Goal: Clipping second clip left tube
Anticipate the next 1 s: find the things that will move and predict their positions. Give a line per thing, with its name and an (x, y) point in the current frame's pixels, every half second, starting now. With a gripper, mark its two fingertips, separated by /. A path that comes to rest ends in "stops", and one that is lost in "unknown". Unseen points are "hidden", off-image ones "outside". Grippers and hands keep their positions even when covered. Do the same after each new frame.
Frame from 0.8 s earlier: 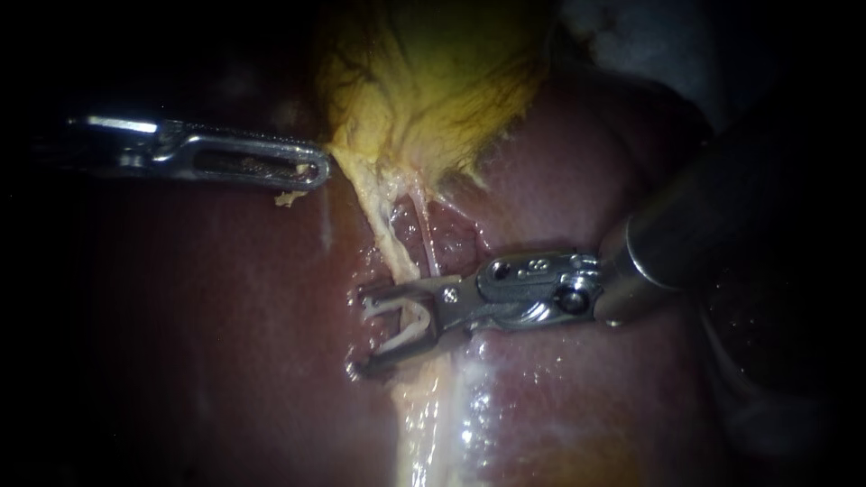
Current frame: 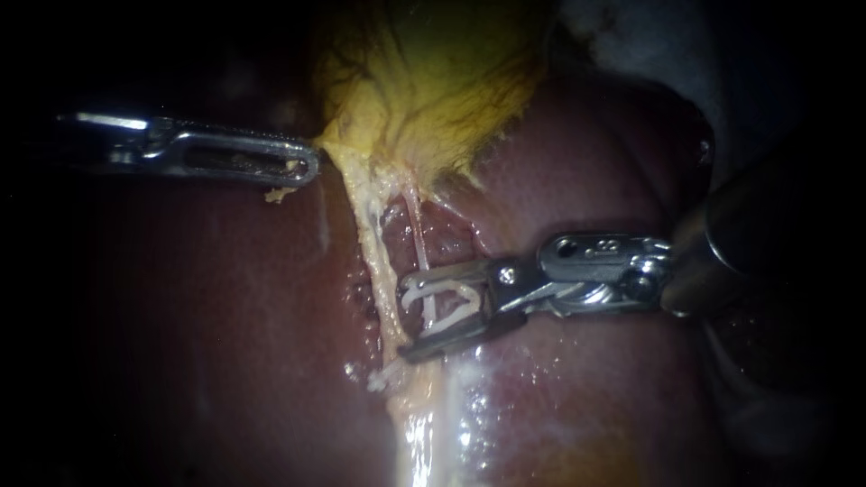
white surgical clip: (442, 307) (433, 302) (387, 340)
right gripper: (402, 284)/(401, 356) (398, 281)/(394, 342) (346, 326)/(356, 388)

